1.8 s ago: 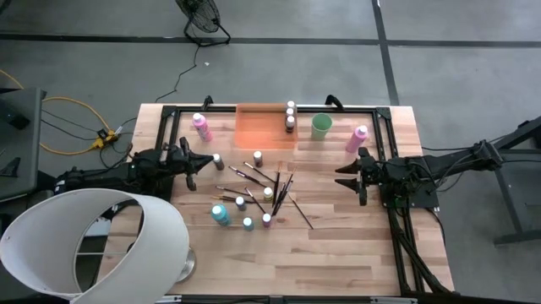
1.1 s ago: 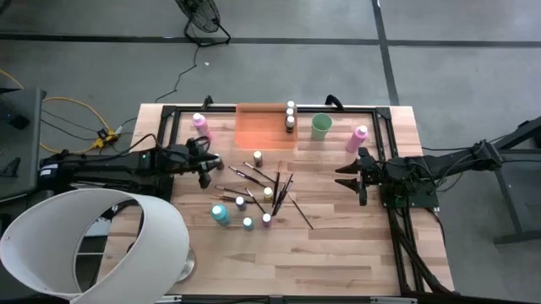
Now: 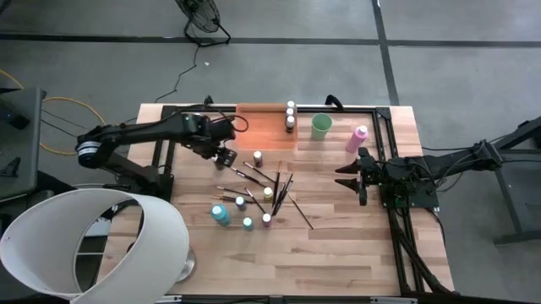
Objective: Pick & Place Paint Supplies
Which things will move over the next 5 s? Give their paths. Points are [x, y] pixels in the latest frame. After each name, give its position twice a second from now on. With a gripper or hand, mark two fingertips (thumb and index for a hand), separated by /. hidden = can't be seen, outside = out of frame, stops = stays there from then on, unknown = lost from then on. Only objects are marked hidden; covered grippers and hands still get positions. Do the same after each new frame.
human hand: outside outside outside outside outside outside outside [303, 302]/[298, 300] [298, 302]/[293, 298] [284, 293]/[285, 283] [282, 296]/[275, 279]
robot's left gripper: [212, 154]/[224, 159] [210, 152]/[222, 157] [210, 155]/[222, 160] [213, 156]/[220, 160] [219, 154]/[225, 157] [238, 130]/[243, 133] [266, 121]/[269, 126] [277, 126]/[279, 131] [272, 125]/[274, 131] [268, 112]/[271, 117] [259, 112]/[263, 117]

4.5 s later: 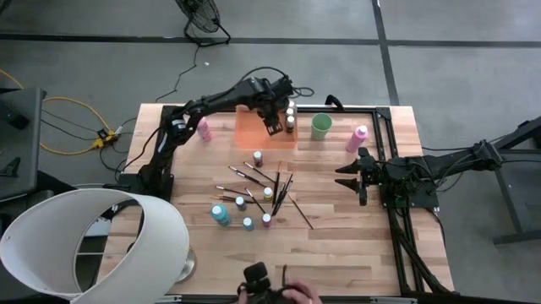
human hand: [284, 293]/[286, 283] [281, 296]/[275, 279] [285, 293]/[278, 275] [285, 293]/[278, 275] [283, 298]/[277, 286] [281, 302]/[276, 297] outside outside outside outside outside
robot's left gripper: [269, 113]/[271, 118] [260, 111]/[263, 116] [261, 116]/[265, 120] [262, 116]/[265, 121] [260, 113]/[266, 122] [253, 114]/[260, 123] [250, 127]/[255, 139] [246, 146]/[248, 159] [252, 151]/[253, 164] [256, 148]/[257, 160] [259, 150]/[260, 161]

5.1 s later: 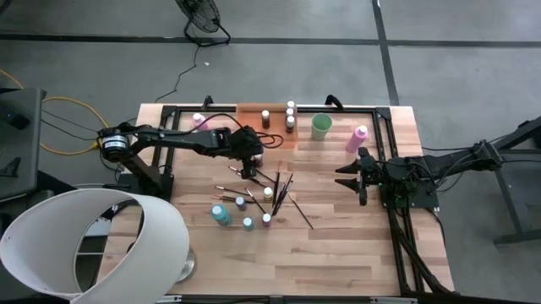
brown paint bottle with white cap: [258, 159] [259, 158] [263, 155] [272, 147] [273, 145] [272, 145] [272, 145] [279, 137] [287, 129] stops
robot's left gripper: [258, 150]/[260, 161] [258, 153]/[259, 159] [263, 150]/[264, 156] [273, 138]/[274, 145] [272, 138]/[273, 145] [271, 138]/[273, 145] [271, 139]/[272, 145] [269, 133]/[271, 144] [262, 132]/[266, 143] stops
robot's right gripper: [334, 180]/[335, 172] [334, 180]/[335, 172] [334, 177]/[334, 169] [313, 165]/[315, 157] [278, 153]/[284, 141] [266, 152]/[274, 138] [269, 147]/[273, 141] [274, 140]/[278, 136] [285, 129]/[289, 126] stops

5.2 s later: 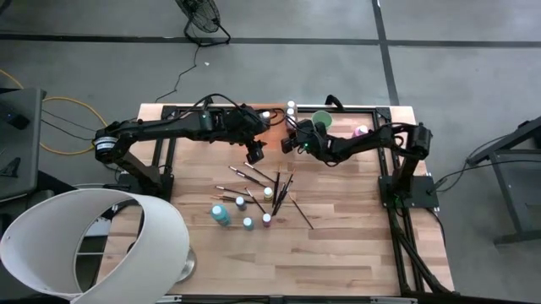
robot's left gripper: [262, 133]/[266, 143] [262, 133]/[266, 143] [262, 132]/[266, 143] [262, 133]/[265, 143] [262, 133]/[265, 143] [261, 133]/[264, 144] [258, 135]/[261, 146] [253, 141]/[256, 152] stops
robot's right gripper: [289, 130]/[294, 127] [289, 131]/[295, 129] [288, 135]/[295, 133] [286, 135]/[295, 131] [285, 133]/[294, 128] [291, 160]/[297, 154] [291, 187]/[291, 179] [282, 199]/[281, 186] [270, 202]/[271, 189] [268, 203]/[268, 192] [266, 198]/[267, 192]

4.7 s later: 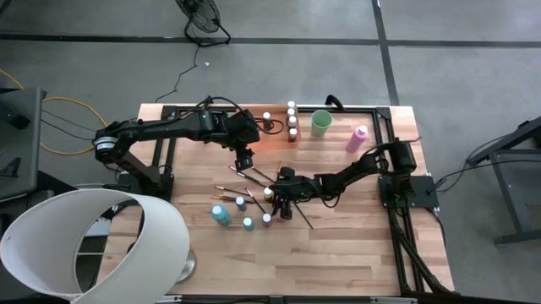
yellow paint bottle with white cap: [268, 195] [269, 186] [272, 172] [272, 161] [268, 157] [267, 156] [266, 155] [268, 146] [270, 137] [275, 131] [279, 129]
robot's left gripper: [251, 142]/[253, 153] [251, 142]/[254, 152] [261, 142]/[264, 152] [267, 143]/[269, 154] [269, 148]/[270, 158] [266, 146]/[267, 156] [266, 148]/[267, 154] [265, 146]/[266, 152] [269, 126]/[271, 132] [274, 125]/[276, 131] [280, 125]/[283, 130]
robot's right gripper: [266, 201]/[267, 192] [266, 195]/[267, 189] [270, 174]/[272, 168] [271, 170]/[273, 165] [266, 163]/[268, 158] [261, 160]/[263, 154] [263, 161]/[265, 156] [264, 163]/[268, 154] [284, 153]/[292, 140] [301, 145]/[311, 134] [304, 146]/[314, 134]

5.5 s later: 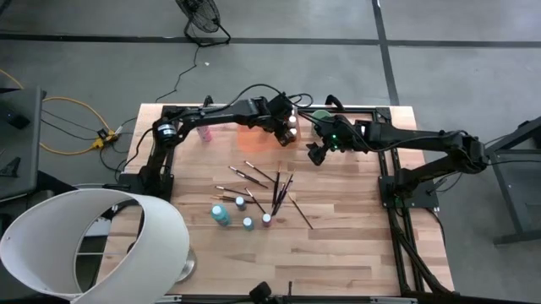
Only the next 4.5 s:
robot's left gripper: [281, 125]/[285, 129] [285, 127]/[289, 131] [284, 129]/[288, 133] [283, 132]/[288, 135] [278, 132]/[286, 140] [275, 129]/[281, 139] [270, 138]/[275, 150] [262, 163]/[265, 175] [243, 165]/[247, 177] [242, 166]/[246, 177]
robot's right gripper: [307, 146]/[316, 134] [307, 146]/[316, 134] [306, 145]/[316, 134] [306, 146]/[316, 134] [306, 146]/[316, 134] [306, 155]/[314, 143] [301, 190]/[304, 176] [292, 212]/[293, 196] [274, 228]/[275, 212] [265, 229]/[267, 214]

